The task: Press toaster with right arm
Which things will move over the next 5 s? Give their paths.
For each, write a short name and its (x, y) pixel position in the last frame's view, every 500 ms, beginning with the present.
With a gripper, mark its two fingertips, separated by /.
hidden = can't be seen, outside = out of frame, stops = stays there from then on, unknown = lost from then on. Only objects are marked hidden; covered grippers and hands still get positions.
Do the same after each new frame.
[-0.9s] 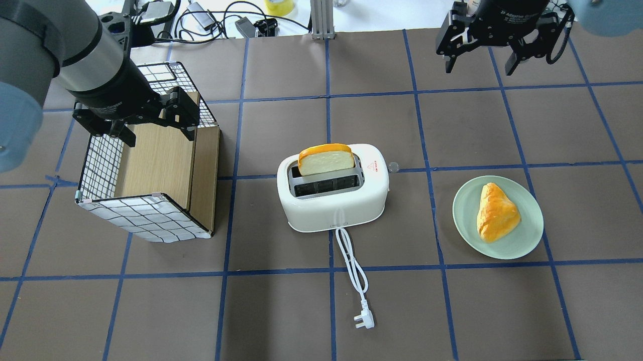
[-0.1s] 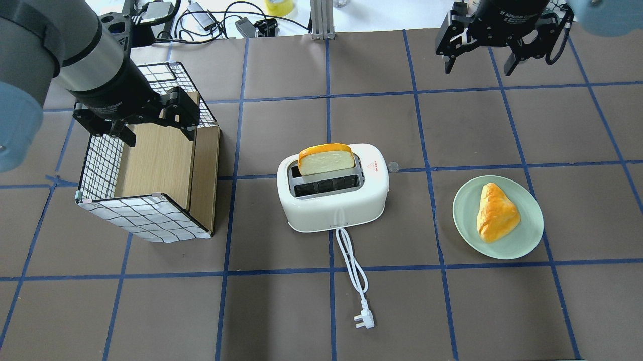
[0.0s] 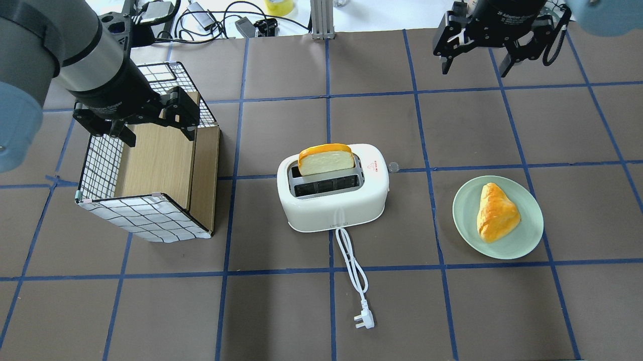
robot's right gripper: (445, 73)/(498, 75) (438, 91)/(452, 93) (432, 107)/(432, 107) (424, 140)/(424, 140) (404, 154)/(404, 154) (399, 159)/(399, 159) (397, 165)/(397, 165) (397, 166)/(397, 166) (397, 169)/(397, 169) (396, 171)/(396, 171) (401, 163)/(401, 163)

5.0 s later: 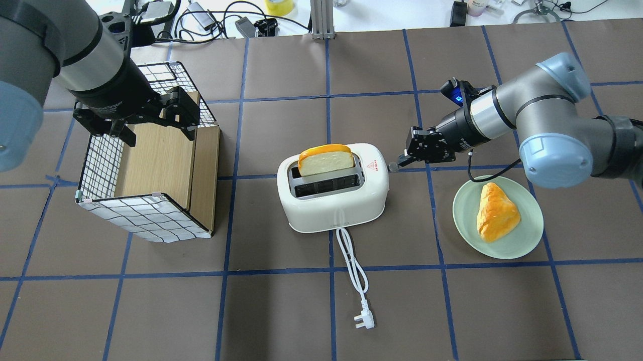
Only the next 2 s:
robot's right gripper: (401, 163)/(401, 163) (413, 146)/(413, 146) (436, 119)/(436, 119) (452, 106)/(452, 106) (449, 79)/(479, 80)

